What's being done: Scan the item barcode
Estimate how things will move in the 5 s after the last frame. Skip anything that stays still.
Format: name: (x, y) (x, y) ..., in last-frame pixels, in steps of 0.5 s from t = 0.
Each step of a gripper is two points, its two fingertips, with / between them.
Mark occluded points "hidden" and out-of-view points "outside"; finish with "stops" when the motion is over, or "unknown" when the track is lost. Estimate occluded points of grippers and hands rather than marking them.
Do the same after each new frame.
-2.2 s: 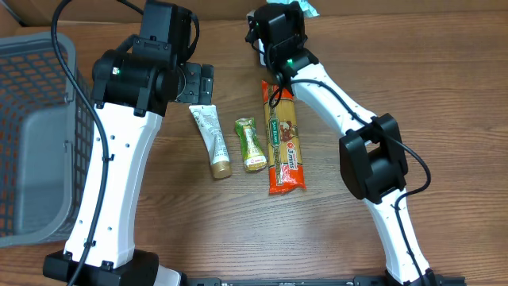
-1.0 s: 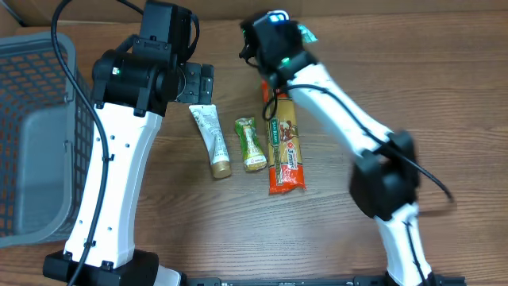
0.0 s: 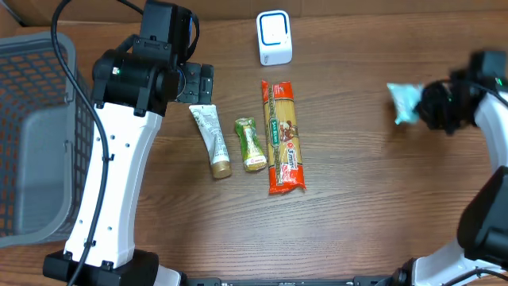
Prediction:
teal snack packet: (407, 102) (425, 132) stops
red-ended spaghetti packet: (283, 137) (283, 137) (283, 137) (283, 137) (285, 136) (287, 135) (288, 137) (287, 137) (288, 143) (291, 158) (291, 158)
robot's right gripper: (416, 114)/(416, 114) (417, 123)/(433, 155) (347, 103)/(380, 112) (264, 164)/(291, 150) (267, 175)/(290, 159) (282, 170)/(299, 155) (303, 162)/(304, 160) (297, 169)/(299, 168) (305, 178)/(306, 178) (302, 142)/(325, 139) (281, 159)/(308, 148)

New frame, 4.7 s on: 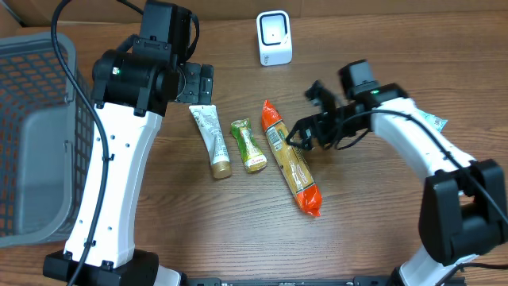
red-ended spaghetti packet: (291, 158) (291, 158) (291, 158) (289, 159) (288, 160) (304, 132) (317, 104) hidden hidden (306, 27) (298, 31)
robot's right gripper: (286, 144)/(310, 134) (284, 162)/(312, 150) (277, 167)/(301, 155) (276, 165)/(297, 155) (283, 164)/(288, 161) (293, 149)/(296, 149) (305, 102)/(307, 100) (310, 38)/(317, 36) (309, 22)/(313, 18) (305, 23)/(307, 19) (296, 26)/(298, 22)

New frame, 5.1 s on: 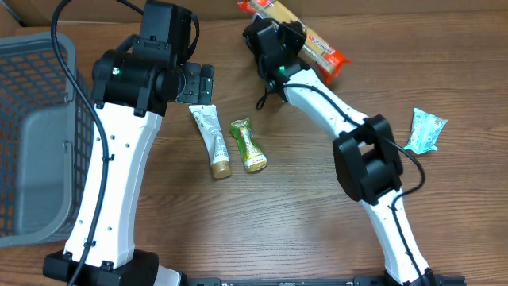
red-ended spaghetti packet: (296, 33) (395, 68) (405, 80) (416, 93) (420, 98) stops
green snack pouch: (249, 145) (249, 145) (249, 145) (249, 145) (249, 145) (249, 145) (249, 145) (250, 145) (271, 137) (304, 125) (295, 128)
robot's left gripper: (151, 79)/(201, 84) (151, 79)/(201, 84) (151, 79)/(201, 84) (152, 74)/(201, 79) (82, 96)/(131, 79) (70, 107)/(117, 88) stops
robot's right gripper: (297, 29)/(300, 25) (413, 36)/(420, 39) (424, 91)/(425, 96) (411, 57)/(433, 81) (281, 90)/(317, 90) (240, 146)/(272, 141) (242, 156)/(264, 154) (249, 155)/(260, 154) (290, 144)/(290, 144) (292, 144)/(309, 136) (258, 163)/(279, 147)

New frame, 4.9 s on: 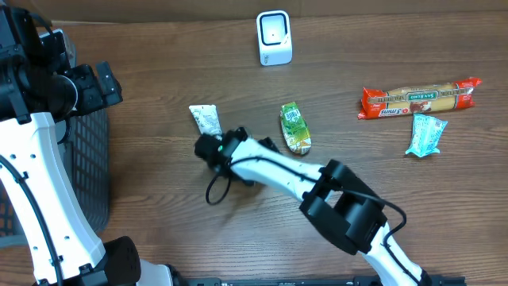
green snack pouch: (295, 128) (295, 128) (292, 129) (291, 131) (293, 133) (294, 134) (293, 135) (293, 135) (293, 138) (285, 101) (298, 53)
robot's right gripper: (261, 169)/(280, 153) (295, 128)/(328, 121) (291, 152)/(305, 150) (298, 148)/(304, 147) (301, 146)/(307, 143) (281, 172)/(299, 160) (303, 124)/(335, 128) (284, 153)/(308, 153) (295, 153)/(297, 153) (283, 116)/(285, 116) (289, 99)/(291, 99)

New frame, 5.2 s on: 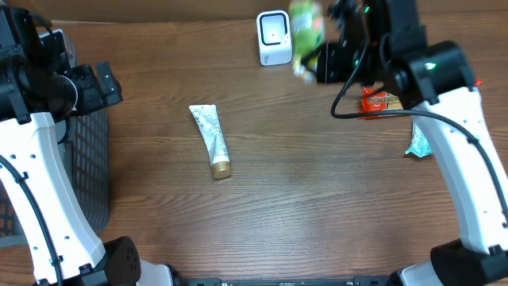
green snack pouch: (306, 38) (299, 0) (290, 4) (286, 11) (281, 13) (287, 13) (356, 12) (409, 102) (406, 117) stops
robot's right gripper: (301, 71)/(303, 71) (304, 22)/(306, 21) (292, 11)/(293, 10) (313, 20)/(314, 19) (295, 24)/(296, 23) (301, 23)/(302, 22) (353, 44)/(355, 44) (403, 97)/(404, 99) (386, 78)/(410, 107) (232, 109)/(261, 104) (208, 160)/(235, 151)

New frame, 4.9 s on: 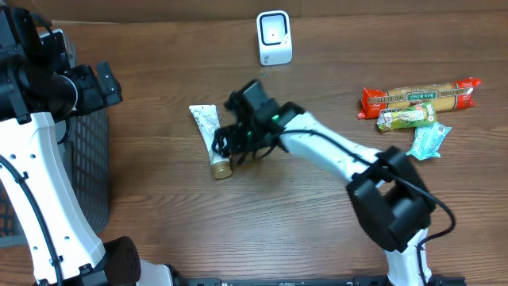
white tube with gold cap: (212, 140) (208, 141) (213, 136) (232, 121) (243, 114) (244, 116) (264, 140) (277, 156) (270, 154) (253, 149) (236, 144)
robot's right gripper: (214, 149)/(241, 142) (201, 154)/(216, 145) (194, 181)/(210, 172) (234, 149)/(251, 144) (241, 114)/(261, 110) (208, 91)/(227, 89) (229, 137)/(251, 135) (281, 113)/(303, 116) (272, 143)/(305, 158) (271, 145)/(277, 147) (244, 139)/(261, 137)

